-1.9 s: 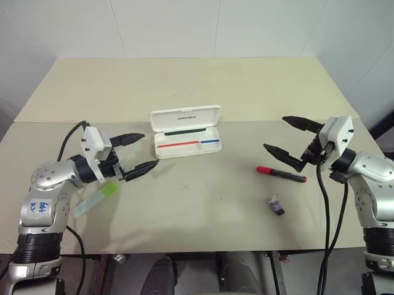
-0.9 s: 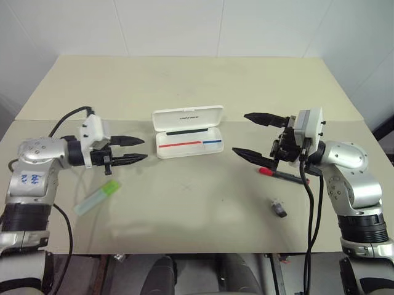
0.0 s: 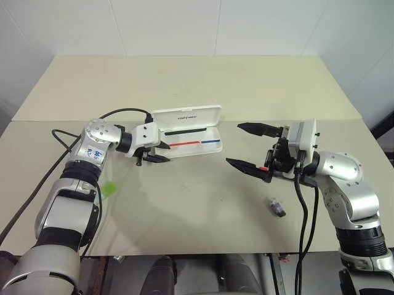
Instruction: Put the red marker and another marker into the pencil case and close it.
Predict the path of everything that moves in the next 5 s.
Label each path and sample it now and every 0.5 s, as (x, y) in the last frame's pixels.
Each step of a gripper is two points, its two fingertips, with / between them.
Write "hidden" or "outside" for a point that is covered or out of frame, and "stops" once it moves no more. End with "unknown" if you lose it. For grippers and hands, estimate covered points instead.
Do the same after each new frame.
white pencil case: (187, 132) (187, 132) (195, 139) (207, 165) (209, 172) stops
red-capped black marker: (281, 175) (281, 175) (281, 175) (281, 175) (281, 175) (281, 175) (281, 175) (284, 176) (292, 179) (297, 183) (246, 182)
left gripper: (171, 148)/(171, 160) (172, 152)/(172, 162) (175, 159)/(177, 164) (183, 187)/(184, 191) (187, 189)/(187, 201) (190, 191)/(188, 212) (185, 180)/(183, 211) (170, 173)/(170, 210) (161, 162)/(164, 198) (154, 153)/(158, 187) (153, 157)/(157, 191)
right gripper: (237, 125)/(225, 159) (239, 124)/(227, 157) (248, 120)/(235, 152) (275, 140)/(260, 167) (279, 136)/(262, 163) (275, 136)/(260, 164) (276, 146)/(265, 172) (285, 159)/(277, 180) (292, 169)/(288, 183) (295, 178)/(294, 187) (246, 177)/(244, 186)

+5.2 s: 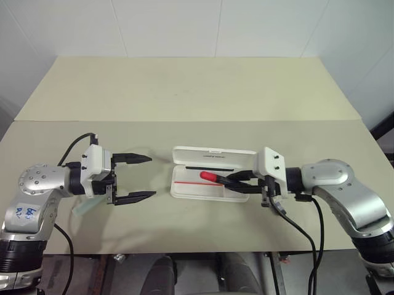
red-capped black marker: (226, 181) (202, 184) (198, 180) (198, 181) (197, 178) stops
green-capped translucent marker: (94, 200) (94, 200) (94, 200) (94, 200) (94, 200) (94, 200) (94, 200) (94, 200) (94, 198) (95, 191) (138, 185)
left gripper: (153, 159)/(157, 192) (151, 158)/(156, 192) (152, 155)/(157, 189) (154, 154)/(160, 188) (155, 155)/(160, 188) (155, 156)/(160, 190) (141, 164)/(148, 196) (95, 181)/(109, 205) (76, 197)/(91, 214) (83, 193)/(91, 202) (127, 184)/(130, 197)
right gripper: (226, 177)/(224, 186) (203, 179)/(202, 188) (199, 174)/(199, 184) (199, 171)/(199, 188) (201, 161)/(200, 191) (210, 160)/(207, 191) (226, 151)/(224, 185) (235, 111)/(230, 146) (227, 116)/(223, 151) (230, 116)/(226, 151) (239, 120)/(232, 152)

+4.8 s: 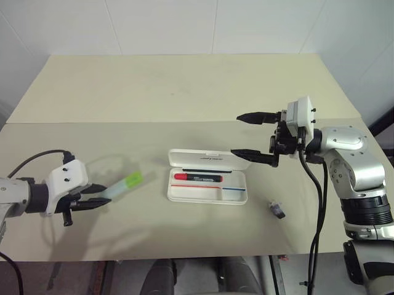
green-capped translucent marker: (120, 187) (165, 182) (191, 180) (194, 186) (193, 192) stops
small dark wrapped eraser: (276, 207) (276, 207) (276, 207) (276, 207) (276, 207) (276, 207) (276, 207) (276, 207) (276, 207) (276, 205) (256, 186)
left gripper: (108, 187)/(112, 200) (155, 179)/(156, 192) (182, 176)/(182, 189) (184, 181)/(183, 192) (188, 175)/(184, 197) (194, 167)/(189, 197) (193, 171)/(188, 203) (185, 174)/(182, 209) (179, 176)/(178, 211) (172, 177)/(170, 212) (170, 176)/(168, 211)
right gripper: (236, 118)/(230, 151) (243, 123)/(235, 154) (253, 127)/(242, 158) (257, 127)/(245, 158) (258, 127)/(246, 157) (263, 126)/(249, 155) (277, 145)/(264, 171) (289, 177)/(274, 201) (283, 195)/(268, 217) (276, 197)/(269, 208) (253, 181)/(250, 189)

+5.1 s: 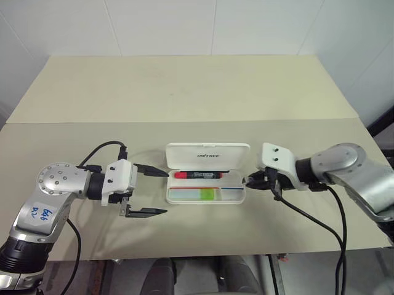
white pencil case: (208, 173) (208, 173) (208, 173) (208, 173) (208, 173) (208, 173) (208, 177) (208, 185) stops
small dark wrapped eraser: (251, 181) (230, 192) (231, 192) (231, 192) (231, 192) (231, 192) (231, 192) (231, 192) hidden hidden hidden
left gripper: (170, 176)/(167, 211) (165, 174)/(164, 209) (164, 171)/(164, 206) (163, 168)/(164, 203) (156, 150)/(156, 170) (148, 131)/(149, 137) (168, 147)/(169, 150) (191, 178)/(191, 181) (199, 191)/(199, 194) (160, 162)/(161, 166) (116, 157)/(132, 184)
right gripper: (248, 176)/(245, 185) (227, 186)/(226, 195) (225, 172)/(227, 193) (226, 163)/(231, 195) (235, 148)/(237, 180) (245, 132)/(244, 164) (246, 128)/(244, 160) (245, 128)/(243, 160) (239, 127)/(236, 162) (237, 123)/(235, 155) (249, 121)/(247, 154)

